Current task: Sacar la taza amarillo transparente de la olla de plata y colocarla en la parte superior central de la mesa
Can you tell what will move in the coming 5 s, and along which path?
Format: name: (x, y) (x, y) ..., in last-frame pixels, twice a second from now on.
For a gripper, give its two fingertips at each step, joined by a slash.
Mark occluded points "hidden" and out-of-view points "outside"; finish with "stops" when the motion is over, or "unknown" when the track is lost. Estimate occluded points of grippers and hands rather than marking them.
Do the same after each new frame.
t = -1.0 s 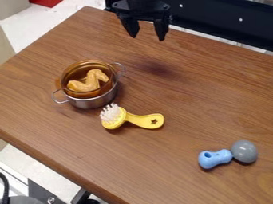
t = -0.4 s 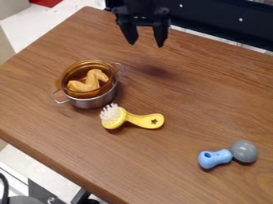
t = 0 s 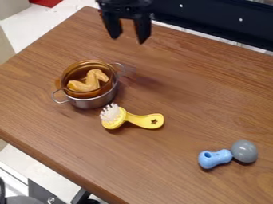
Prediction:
transparent amber cup: (87, 80) (87, 80) (87, 80) (87, 80) (87, 80) (85, 80) (83, 79) (85, 76) (87, 75) (87, 70) (90, 63)
toy chicken wing: (88, 82) (88, 82) (88, 82) (88, 82) (88, 82) (87, 81) (84, 80) (86, 78) (88, 79) (89, 74) (92, 67)
black robot gripper: (115, 38)/(141, 43) (94, 55)/(117, 64) (83, 62)/(106, 73) (84, 70)/(107, 80) (86, 78)/(109, 89) (91, 82)/(107, 91) (98, 86)/(103, 89) (97, 84)/(102, 86) (98, 76)/(103, 78) (96, 67)/(102, 69) (99, 57)/(104, 59)

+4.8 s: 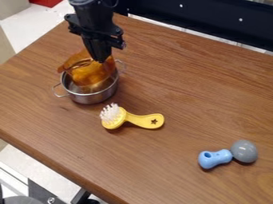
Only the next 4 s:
transparent amber cup: (89, 67) (97, 59) (122, 53) (146, 56) (169, 64) (192, 72) (207, 78) (207, 81) (207, 84)
toy chicken wing: (90, 70) (98, 62) (122, 55) (145, 57) (169, 64) (192, 71) (206, 76) (207, 80) (207, 84)
black robot gripper: (96, 60)/(102, 63) (107, 51)/(112, 53) (134, 45)/(140, 46) (160, 48)/(166, 49) (186, 59)/(192, 60) (211, 69)/(217, 71) (222, 75)/(234, 77) (211, 73)/(236, 77) (200, 71)/(238, 77)

